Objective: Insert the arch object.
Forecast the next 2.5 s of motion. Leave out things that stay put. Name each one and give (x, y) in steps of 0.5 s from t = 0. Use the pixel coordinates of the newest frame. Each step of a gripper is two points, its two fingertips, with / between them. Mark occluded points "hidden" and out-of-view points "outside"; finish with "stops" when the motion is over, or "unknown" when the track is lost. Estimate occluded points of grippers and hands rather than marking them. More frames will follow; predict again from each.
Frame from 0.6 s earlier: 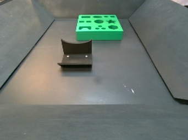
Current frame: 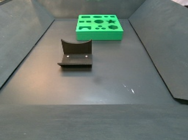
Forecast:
green arch block: hidden (86, 13) (86, 14) (85, 17) (86, 18) (84, 23)
robot gripper: outside (78, 11)/(93, 11) (78, 13)/(93, 13) (78, 15)/(92, 15) (79, 16)/(93, 16) (77, 22)/(91, 22)

